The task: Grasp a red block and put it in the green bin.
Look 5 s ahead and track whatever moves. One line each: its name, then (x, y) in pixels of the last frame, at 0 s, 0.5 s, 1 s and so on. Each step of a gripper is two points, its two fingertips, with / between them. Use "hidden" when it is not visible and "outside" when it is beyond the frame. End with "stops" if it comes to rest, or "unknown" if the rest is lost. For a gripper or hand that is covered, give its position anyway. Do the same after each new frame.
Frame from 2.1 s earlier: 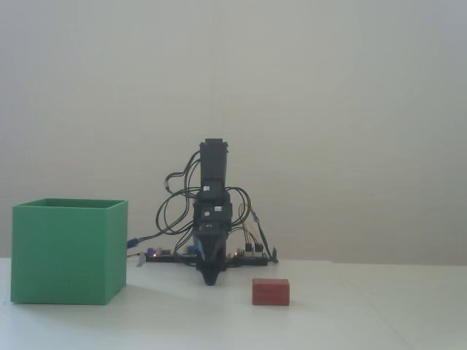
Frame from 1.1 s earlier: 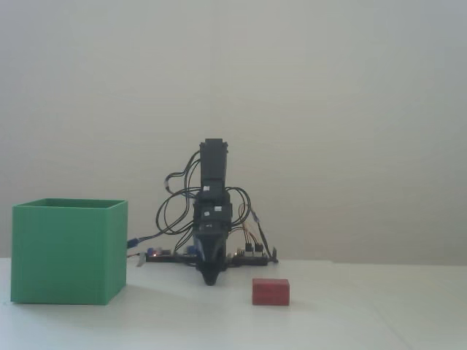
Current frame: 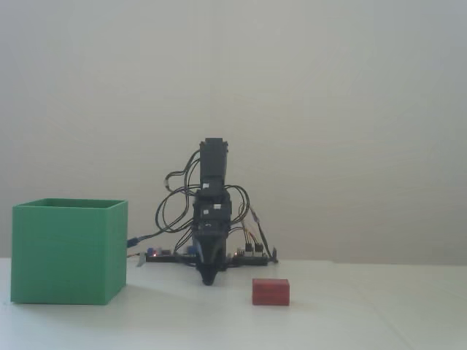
red block: (271, 292) (271, 292) (271, 292) (271, 292) (271, 292) (271, 292) (271, 292) (271, 292) (271, 292) (271, 292) (264, 265)
black robot gripper: (208, 265)/(208, 283) (204, 180)/(205, 206) (246, 234)/(229, 238) (246, 238)/(235, 238) (250, 248)/(242, 246) (256, 261)/(250, 258) (262, 275)/(257, 270) (267, 285)/(262, 279) (270, 292)/(266, 286) (274, 300)/(269, 293) (267, 274)/(262, 271)

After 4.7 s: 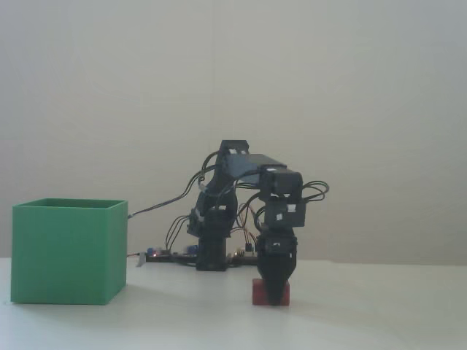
red block: (271, 292) (260, 247) (240, 207) (183, 183) (127, 160) (90, 150) (85, 155) (82, 153) hidden hidden hidden
black robot gripper: (275, 303)/(270, 296) (262, 254)/(257, 254) (239, 209)/(236, 216) (180, 181)/(182, 194) (121, 152)/(128, 172) (83, 141)/(93, 163) (78, 147)/(88, 168) (75, 142)/(84, 166) (76, 135)/(83, 164) (103, 153)/(109, 181) (150, 207)/(159, 228)

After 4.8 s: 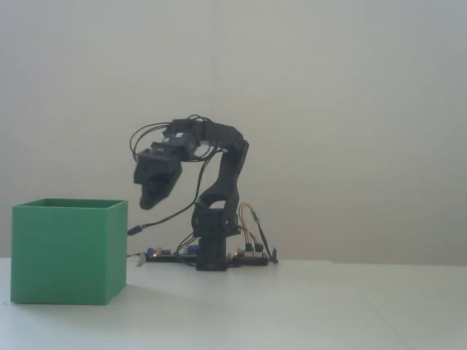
black robot gripper: (137, 181)/(144, 206) (170, 246)/(182, 261) (188, 265)/(190, 282) (204, 265)/(205, 283) (207, 265)/(208, 283) (207, 265)/(208, 283) (215, 265)/(214, 284) stops

